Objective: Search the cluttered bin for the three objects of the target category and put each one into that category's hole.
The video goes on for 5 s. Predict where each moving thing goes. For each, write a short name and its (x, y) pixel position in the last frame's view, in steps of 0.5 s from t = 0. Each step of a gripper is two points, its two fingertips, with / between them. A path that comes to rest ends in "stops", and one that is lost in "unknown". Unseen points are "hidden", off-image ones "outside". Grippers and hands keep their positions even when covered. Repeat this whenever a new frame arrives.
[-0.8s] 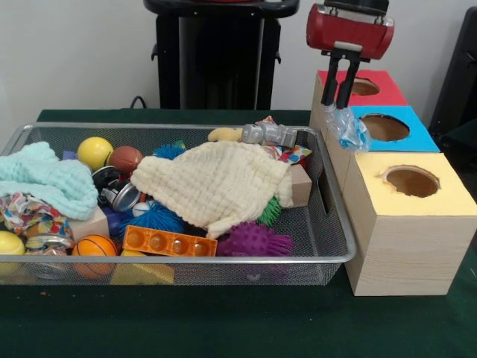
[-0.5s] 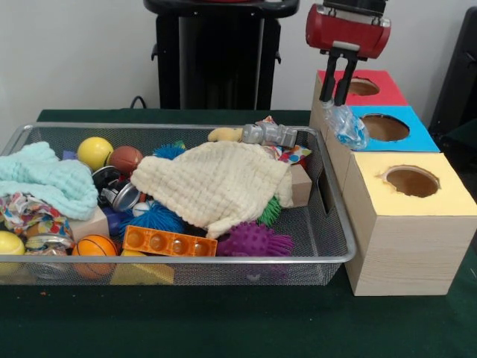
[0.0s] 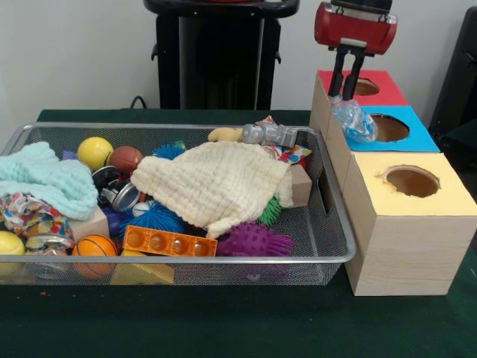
crushed clear plastic bottle with blue label: (355, 120) (362, 120) (368, 119) (369, 120) (374, 126) (379, 133) (381, 136) (381, 136) hidden hidden hidden
gripper: (338, 98)/(338, 98) (345, 98)/(345, 98) (351, 96)/(351, 96) (350, 98)/(350, 98) (359, 107)/(359, 107) (365, 119)/(365, 119) (365, 121)/(365, 121) (365, 122)/(365, 122) (374, 124)/(348, 119) (369, 118)/(343, 113) (378, 97)/(350, 92)

